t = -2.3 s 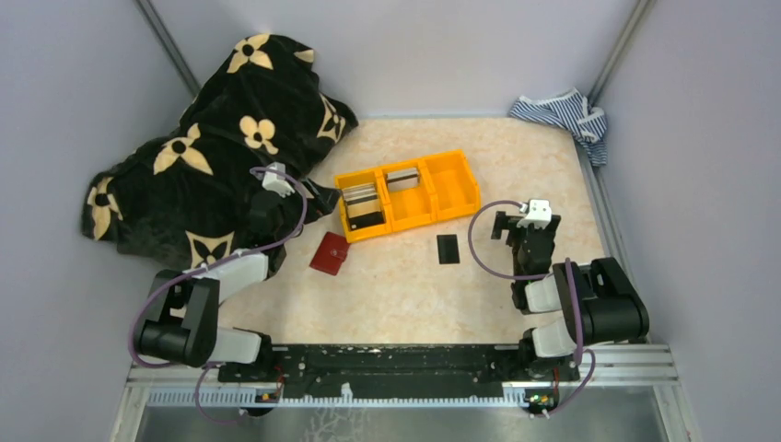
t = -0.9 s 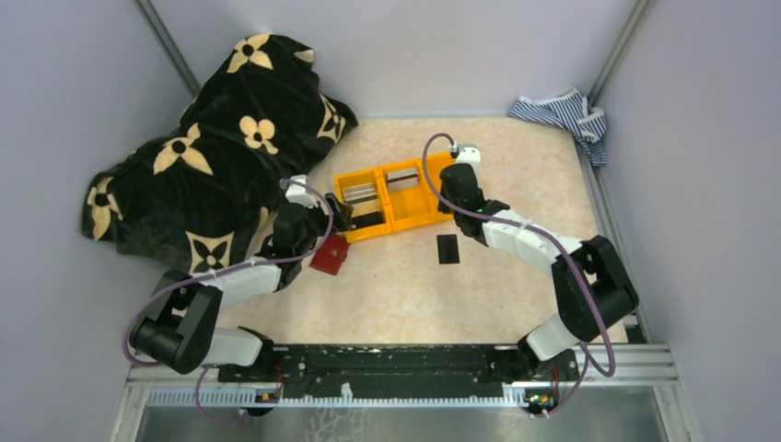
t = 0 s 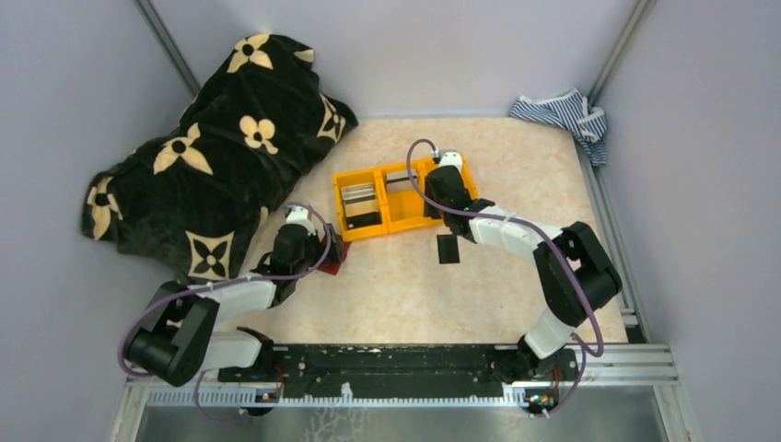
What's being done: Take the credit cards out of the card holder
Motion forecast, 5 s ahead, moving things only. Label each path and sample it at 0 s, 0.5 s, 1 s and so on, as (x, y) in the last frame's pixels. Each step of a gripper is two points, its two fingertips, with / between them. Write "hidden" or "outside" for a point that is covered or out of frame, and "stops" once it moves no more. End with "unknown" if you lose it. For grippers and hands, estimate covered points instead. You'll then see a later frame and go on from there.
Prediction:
orange three-compartment bin: (406, 194) (412, 190) (417, 185) stops
red card holder: (330, 253) (333, 259) (337, 265) (343, 273) (347, 278) (349, 277) (355, 272) (361, 267) (373, 264) stops
robot's left gripper: (313, 245)/(341, 243) (322, 225)/(350, 221) (329, 242)/(355, 245) (341, 255)/(365, 259) (341, 244)/(366, 252) (343, 253)/(367, 263) (344, 275)/(366, 280) (354, 282)/(375, 286) (379, 271)/(397, 274) (349, 253)/(373, 249) (327, 263)/(341, 248)
robot's right gripper: (426, 204)/(435, 203) (426, 199)/(434, 198) (414, 196)/(439, 194) (415, 194)/(435, 192) (420, 200)/(441, 197) (423, 199)/(439, 197) (431, 198)/(431, 198) (430, 200)/(430, 200) (434, 195)/(434, 195) (405, 214)/(424, 206) (372, 251)/(383, 232)

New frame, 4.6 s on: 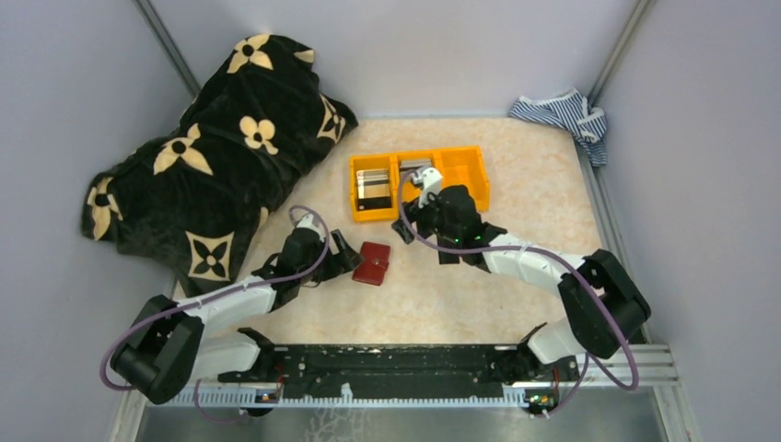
robot's left gripper: (341, 265)/(363, 257) (322, 262)/(336, 247) (317, 266)/(332, 250) (317, 268)/(332, 252) (317, 267)/(332, 251) (317, 268)/(332, 252) (318, 268)/(333, 253) (320, 270)/(335, 255) (321, 270)/(336, 255) (322, 269)/(337, 254) (339, 253)/(357, 243)
robot's right gripper: (392, 224)/(410, 212) (370, 261)/(380, 241) (372, 259)/(381, 242) (368, 262)/(377, 245) (371, 267)/(380, 251) (377, 263)/(377, 262) (373, 268)/(381, 255) (371, 267)/(378, 254) (374, 266)/(376, 262) (373, 267)/(374, 266) (378, 252)/(378, 252)

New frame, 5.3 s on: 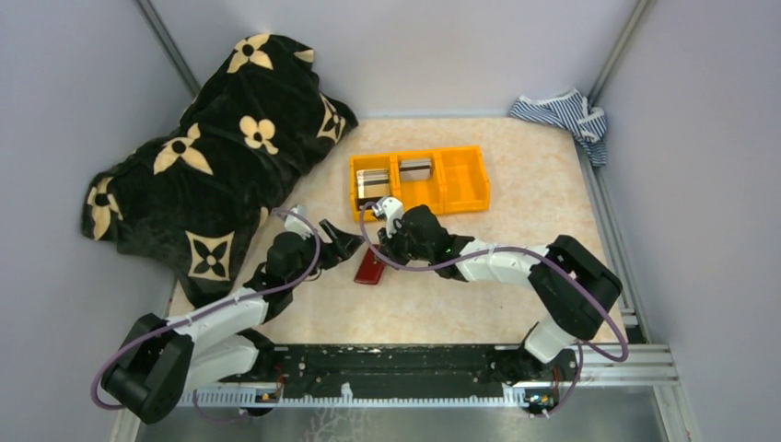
red card holder: (372, 265) (375, 267) (378, 268) (382, 270) (385, 271) (390, 272) stops
robot's left gripper: (346, 245)/(363, 238) (346, 233)/(361, 228) (342, 232)/(357, 228) (354, 241)/(369, 237) (369, 237)/(382, 234) (374, 240)/(386, 236) (375, 248)/(388, 243) (373, 263)/(386, 258) (378, 269)/(390, 263) (391, 261)/(402, 257) (408, 275)/(419, 271)
robot's right gripper: (377, 255)/(377, 254) (370, 243)/(371, 243) (367, 238)/(367, 238) (395, 259)/(396, 259) (411, 266)/(412, 265) (425, 268)/(426, 268) (429, 260)/(430, 260) (429, 259)/(430, 259) (429, 259)/(430, 259) (428, 259)/(429, 259) (424, 254)/(429, 252)

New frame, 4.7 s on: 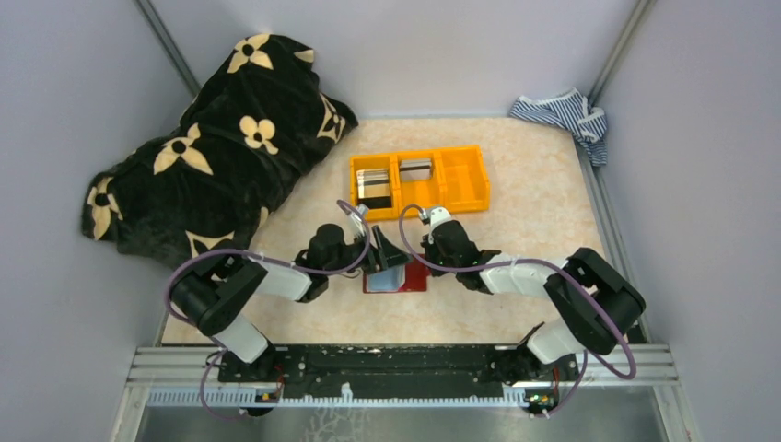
robot's left gripper: (402, 262)/(413, 259) (409, 271)/(421, 268) (402, 260)/(416, 259) (400, 269)/(414, 268) (407, 272)/(420, 272) (410, 270)/(422, 271) (402, 273)/(416, 274) (377, 256)/(395, 257) (372, 264)/(391, 262) stops
robot's right gripper: (427, 260)/(428, 259) (424, 251)/(433, 248) (411, 252)/(417, 249) (384, 242)/(384, 242) (386, 245)/(386, 245) (399, 260)/(399, 260) (398, 268)/(407, 264) (389, 264)/(407, 258) stops

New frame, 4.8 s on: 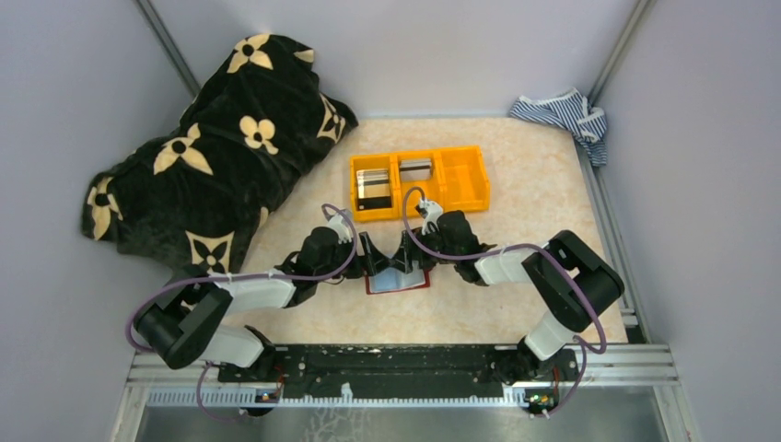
red card holder: (398, 272) (399, 271) (399, 272) (401, 272) (406, 271) (408, 271) (408, 270) (408, 269) stops
robot's left gripper: (372, 263)/(391, 261) (373, 264)/(392, 262) (379, 264)/(396, 262) (384, 264)/(400, 261) (387, 265)/(402, 262) (388, 266)/(403, 263) (388, 266)/(402, 263) (391, 265)/(406, 262) (394, 264)/(408, 262) (402, 259)/(414, 257) (423, 238)/(431, 238)
robot's right gripper: (389, 264)/(408, 256) (389, 263)/(408, 256) (390, 262)/(408, 255) (390, 261)/(407, 255) (390, 262)/(407, 256) (390, 264)/(405, 260) (388, 264)/(403, 260) (388, 262)/(403, 258) (388, 261)/(403, 258) (392, 256)/(407, 252) (415, 231)/(433, 228)

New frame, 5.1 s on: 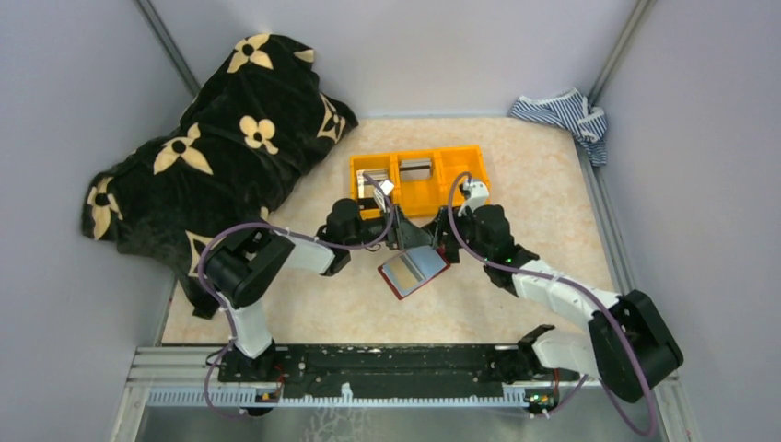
robot's left gripper: (426, 236)/(434, 237) (413, 222)/(423, 222) (386, 254)/(401, 252) (387, 268)/(403, 265) (387, 250)/(402, 246) (385, 248)/(399, 244) (393, 265)/(405, 259) stops
robot's right gripper: (419, 230)/(437, 227) (420, 241)/(420, 241) (417, 271)/(417, 271) (427, 271)/(428, 271) (420, 280)/(420, 280) (419, 278)/(419, 278) stops

